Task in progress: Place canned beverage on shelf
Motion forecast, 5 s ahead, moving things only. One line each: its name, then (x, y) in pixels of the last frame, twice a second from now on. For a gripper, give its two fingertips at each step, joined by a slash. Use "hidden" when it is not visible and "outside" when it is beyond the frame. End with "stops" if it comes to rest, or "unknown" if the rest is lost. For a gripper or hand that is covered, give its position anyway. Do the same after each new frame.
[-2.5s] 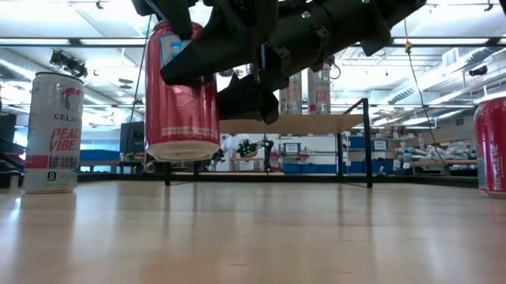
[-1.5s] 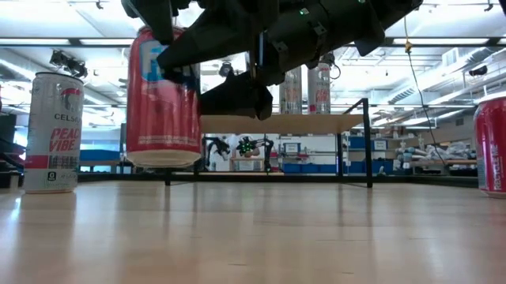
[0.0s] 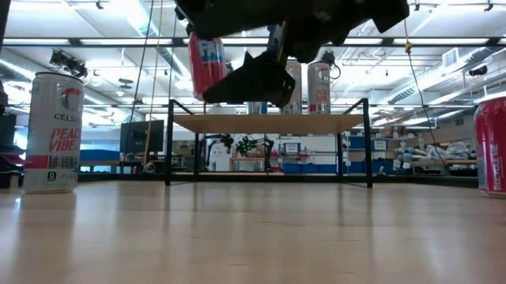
red Fanta can: (208, 66) (209, 77) (210, 87) (211, 93) (209, 94) (208, 94) (209, 94) stops
robot's left gripper: (213, 55)/(211, 40) (210, 55)/(209, 47) (218, 74)/(216, 70) (214, 76)/(213, 70) (212, 77)/(212, 70) (212, 78)/(212, 71) (212, 78)/(212, 71) (210, 79)/(209, 71) (215, 77)/(215, 70) stops
robot's right gripper: (196, 38)/(206, 99) (188, 83)/(207, 117) (187, 79)/(206, 114) (189, 86)/(207, 117) (188, 84)/(207, 117) (189, 85)/(207, 117) (189, 85)/(207, 117) (189, 85)/(207, 117) (189, 85)/(207, 117) (189, 85)/(207, 117) (189, 61)/(206, 97)

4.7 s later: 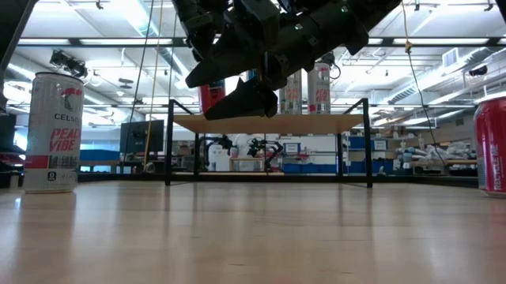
robot's right gripper: (188, 83)/(207, 116) (185, 52)/(203, 91) (187, 54)/(204, 93) (181, 41)/(198, 80) stops

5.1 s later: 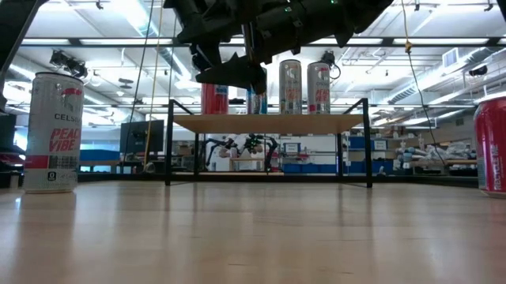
robot's left gripper: (217, 83)/(221, 72) (214, 83)/(220, 74) (215, 82)/(224, 73) (215, 82)/(224, 73) (217, 81)/(221, 75) (222, 78)/(217, 76) (225, 77)/(216, 74) (225, 76)/(213, 74) (225, 69)/(214, 65) (222, 77)/(213, 74) (223, 79)/(214, 75)
robot's right gripper: (180, 39)/(197, 78) (180, 39)/(197, 78) (180, 39)/(197, 78) (180, 39)/(197, 78) (180, 39)/(197, 78) (180, 39)/(197, 78) (180, 39)/(197, 78) (180, 39)/(197, 78) (178, 29)/(194, 70) stops

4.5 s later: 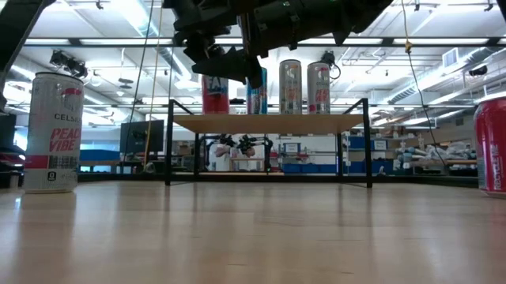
robot's left gripper: (222, 77)/(213, 74) (223, 79)/(214, 75) (222, 81)/(211, 76) (223, 63)/(217, 58) (221, 56)/(220, 45) (230, 44)/(225, 27) (215, 40)/(210, 18) (203, 9)/outside (198, 4)/outside (196, 5)/outside (168, 35)/(161, 15)
robot's right gripper: (177, 27)/(194, 68) (177, 27)/(194, 68) (177, 25)/(193, 67) (177, 25)/(193, 67) (177, 25)/(193, 67) (175, 13)/(191, 57) outside/(185, 46) (255, 4)/(238, 55) outside/(253, 31) outside/(258, 23) (300, 11)/(294, 68)

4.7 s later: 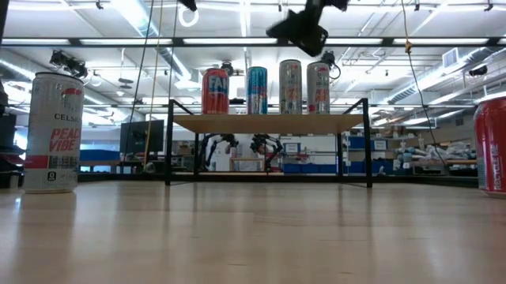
robot's left gripper: (195, 10)/outside (152, 46)/(142, 27) (140, 55)/(129, 36) (145, 55)/(135, 36) (149, 54)/(139, 36) (149, 54)/(139, 36) (149, 54)/(139, 36) (149, 54)/(139, 36) (152, 54)/(142, 35) (154, 53)/(145, 35) (161, 52)/(153, 34)
robot's right gripper: outside/(269, 34) (324, 27)/(323, 74) (388, 31)/(398, 65) (402, 19)/(411, 58) (472, 41)/(489, 66) (476, 55)/(489, 68) (496, 75)/outside (504, 106)/outside (504, 89)/outside outside outside

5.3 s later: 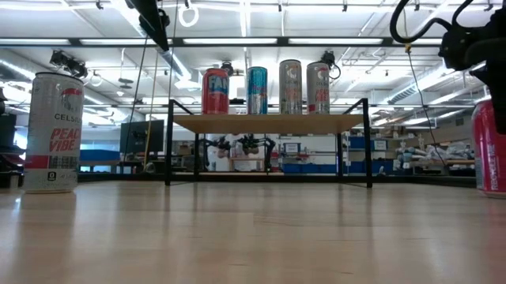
red Fanta can: (498, 146) (463, 126) (375, 110) (319, 92) (282, 70) (255, 73) (239, 59) (234, 57) (235, 56) (227, 50) (208, 43)
robot's left gripper: (168, 50)/(161, 33) (182, 90)/(173, 75) (215, 93)/(202, 77) (244, 55)/(236, 29) (244, 60)/(242, 33) (240, 64)/(237, 38) (239, 68)/(238, 43) (247, 75)/(243, 50) (245, 73)/(242, 50) (245, 67)/(243, 47) (221, 58)/(222, 41)
robot's right gripper: (504, 136)/outside (456, 113)/(476, 117) (361, 95)/(380, 110) (317, 69)/(334, 93) (284, 47)/(299, 74) (254, 48)/(269, 72) (243, 36)/(257, 64) (238, 34)/(252, 61) (239, 36)/(253, 62) (234, 15)/(249, 55) outside/(258, 27)

